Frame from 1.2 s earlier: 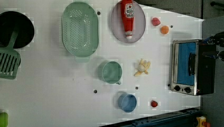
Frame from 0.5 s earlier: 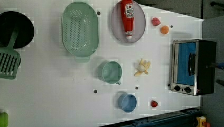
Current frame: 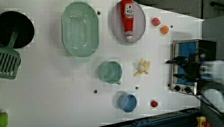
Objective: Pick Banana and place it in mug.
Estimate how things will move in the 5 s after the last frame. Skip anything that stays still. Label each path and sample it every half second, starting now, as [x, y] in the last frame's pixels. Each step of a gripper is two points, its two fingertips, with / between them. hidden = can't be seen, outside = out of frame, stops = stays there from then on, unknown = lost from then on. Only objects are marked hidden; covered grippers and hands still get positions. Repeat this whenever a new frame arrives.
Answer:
peeled toy banana: [142, 68] [142, 68] [143, 68] [143, 68] [148, 64] [173, 68] [192, 72] [148, 78] [127, 75] [119, 78] [114, 76]
black robot gripper: [165, 63]/[173, 75] [154, 60]/[161, 72] [144, 60]/[150, 70] [138, 68]/[143, 73] [143, 65]/[147, 69] [167, 69]/[173, 75] [186, 74]/[193, 82] [142, 81]/[148, 88] [122, 75]/[127, 83] [118, 75]/[125, 85] [126, 69]/[134, 83]

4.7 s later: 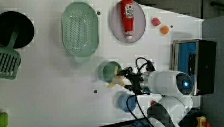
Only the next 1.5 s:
peeled toy banana: [116, 79] [112, 75] [110, 72] [110, 72]
black robot gripper: [116, 75]/[124, 87] [134, 65]/[142, 80] [168, 59]/[176, 77] [199, 60]/[207, 79]

